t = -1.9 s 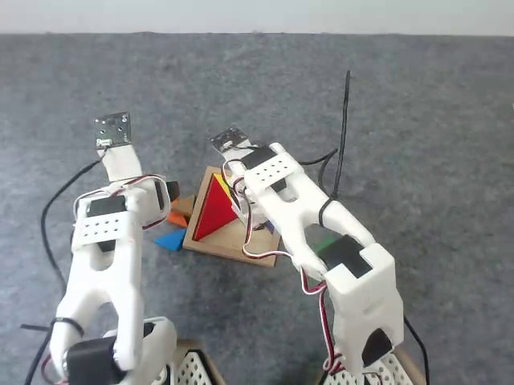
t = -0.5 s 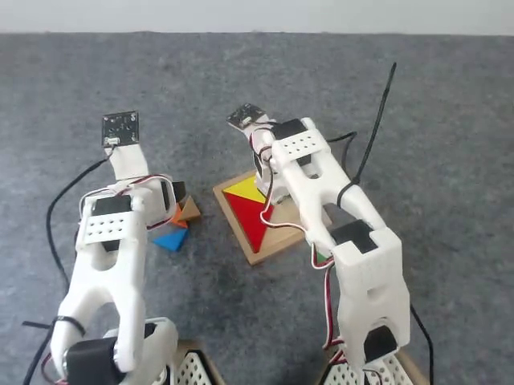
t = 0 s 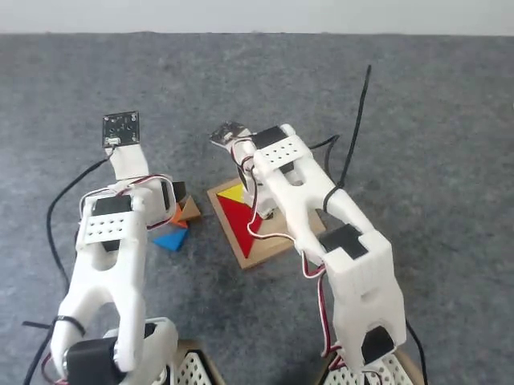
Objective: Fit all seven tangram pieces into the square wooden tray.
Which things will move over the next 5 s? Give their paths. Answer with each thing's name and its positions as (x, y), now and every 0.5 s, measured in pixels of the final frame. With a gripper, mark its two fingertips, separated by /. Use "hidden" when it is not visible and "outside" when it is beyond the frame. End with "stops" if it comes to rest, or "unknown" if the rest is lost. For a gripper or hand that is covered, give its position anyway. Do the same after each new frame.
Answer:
purple triangle: (280, 199) (279, 201) (279, 201) (279, 201) (279, 201) (284, 206) (286, 207) (287, 208) (288, 211) (289, 214) (290, 215)
right gripper: (267, 217)/(259, 209) (251, 230)/(244, 222) (252, 227)/(245, 219) (257, 218)/(250, 210) (263, 208)/(255, 200) (271, 209)/(263, 201) (279, 220)/(271, 213) (276, 207)/(269, 200) (276, 208)/(269, 201) (278, 205)/(271, 198) (268, 222)/(261, 215)

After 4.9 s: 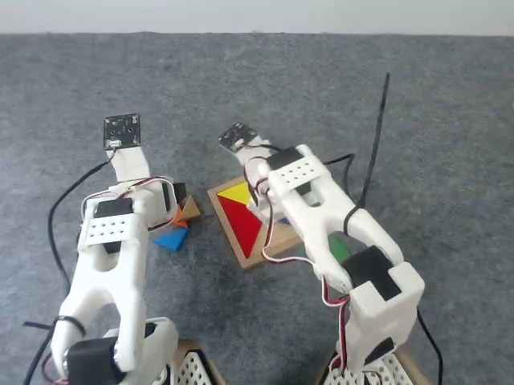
square wooden tray: (267, 211) (267, 211) (265, 212) (268, 220) stops
large yellow triangle: (255, 191) (255, 191) (254, 191) (259, 196) (263, 198) stops
purple triangle: (290, 215) (290, 215) (289, 217) (288, 234) (299, 236) (282, 237) (282, 237) hidden hidden (284, 247) (318, 240)
green square: (333, 252) (333, 252) (333, 252) (335, 255) (336, 262) (336, 262) hidden hidden (336, 262) stops
right gripper: (268, 221)/(261, 214) (268, 227)/(261, 220) (266, 223)/(259, 216) (267, 226)/(260, 219) (289, 216)/(282, 208) (362, 206)/(357, 196) (268, 244)/(262, 235) (269, 247)/(262, 239) (270, 251)/(262, 243) (277, 257)/(269, 248) (314, 245)/(305, 237)

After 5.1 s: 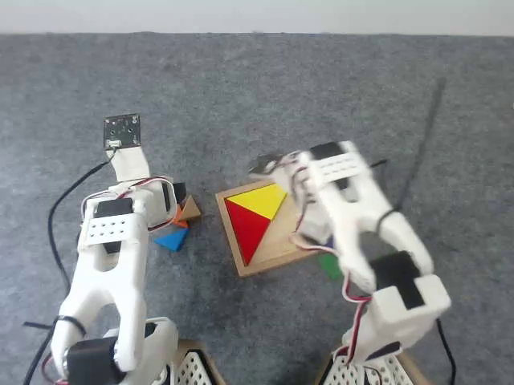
square wooden tray: (271, 223) (271, 223) (276, 224) (298, 229) (304, 231) (294, 233) (294, 233) (293, 233) (287, 228) (276, 216) (265, 204)
large red triangle: (247, 228) (247, 228) (253, 230) (279, 241) (285, 245) (271, 245) (271, 245) (270, 244) (264, 239) (253, 225) (242, 211)
large yellow triangle: (263, 198) (263, 198) (266, 200) (282, 209) (286, 212) (280, 213) (280, 213) (280, 212) (275, 207) (265, 194) (256, 181)
purple triangle: (327, 238) (333, 239) hidden (363, 228) hidden (373, 217) (373, 217) hidden (374, 217) stops
green square: (336, 262) (336, 262) (337, 263) (343, 267) (349, 271) (350, 272) hidden hidden (350, 272) stops
left gripper: (148, 205)/(177, 199) (148, 205)/(177, 199) (150, 208)/(179, 202) (150, 207)/(179, 201) (149, 203)/(178, 198) (148, 201)/(177, 196) (142, 195)/(172, 189) (142, 195)/(172, 189) (141, 193)/(170, 187) (133, 186)/(163, 178) (125, 178)/(155, 169)
right gripper: (323, 242)/(314, 234) (348, 223)/(341, 213) (305, 236)/(298, 227) (342, 230)/(334, 222) (330, 243)/(323, 235) (285, 249)/(278, 241) (267, 225)/(260, 217) (294, 228)/(286, 220) (288, 245)/(281, 237) (297, 219)/(290, 210) (307, 194)/(299, 183)

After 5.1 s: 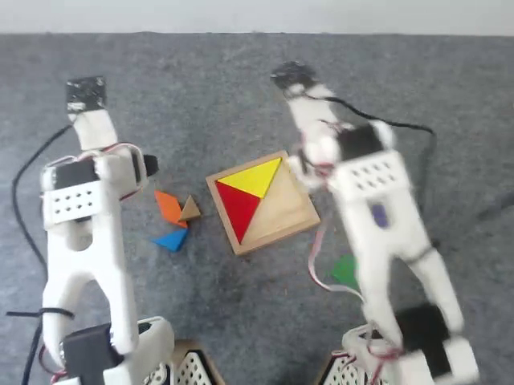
orange parallelogram: (170, 209) (169, 210) (168, 211) (166, 212) (165, 211) (164, 211) (160, 205) (154, 198) (158, 199) (162, 201) (164, 201)
small brown triangle: (190, 210) (187, 209) (183, 207) (180, 206) (187, 210) (195, 215) stops
left gripper: (123, 176)/(153, 168) (130, 185)/(160, 177) (137, 194)/(167, 186) (145, 203)/(173, 195) (150, 206)/(175, 201) (155, 210)/(176, 207) (156, 189)/(174, 186) (143, 180)/(159, 177) (126, 195)/(142, 193) (137, 197)/(152, 198) (144, 196)/(159, 198)
right gripper: (308, 188)/(300, 178) (317, 212)/(310, 201) (326, 235)/(320, 224) (335, 258)/(329, 246) stops

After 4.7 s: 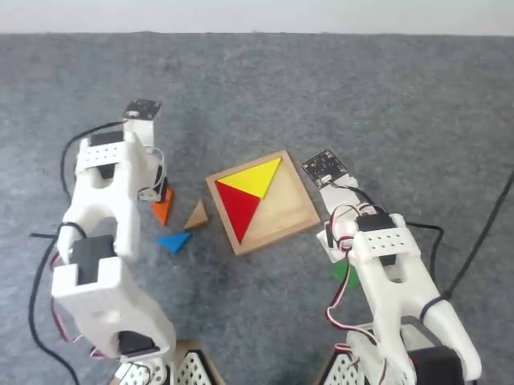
orange parallelogram: (162, 201) (166, 200) (167, 200) (162, 201) (154, 203) (144, 205) (121, 201) (115, 201) (113, 203) (110, 206) (99, 204)
left gripper: (147, 198)/(162, 200) (142, 195)/(158, 196) (154, 196)/(171, 196) (155, 198)/(174, 198) (144, 202)/(166, 202) (134, 207)/(157, 206) (112, 197)/(129, 194) (108, 193)/(126, 188) (105, 197)/(124, 194) (101, 204)/(121, 201) (95, 214)/(120, 213)

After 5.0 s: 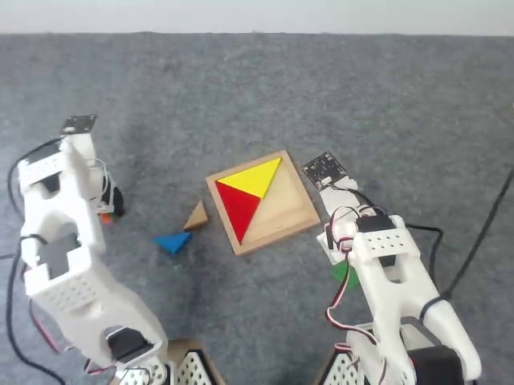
orange parallelogram: (99, 204) (86, 202) (79, 202) (75, 203) (71, 203) (68, 204) (68, 203) (68, 203) stops
left gripper: (95, 214)/(120, 213) (75, 212)/(97, 212) (63, 209)/(86, 206) (59, 206)/(81, 202) (56, 204)/(74, 201) (54, 203)/(69, 200) (52, 204)/(70, 200) (50, 205)/(71, 201) (49, 206)/(73, 202) (55, 208)/(79, 209) (56, 207)/(77, 211)

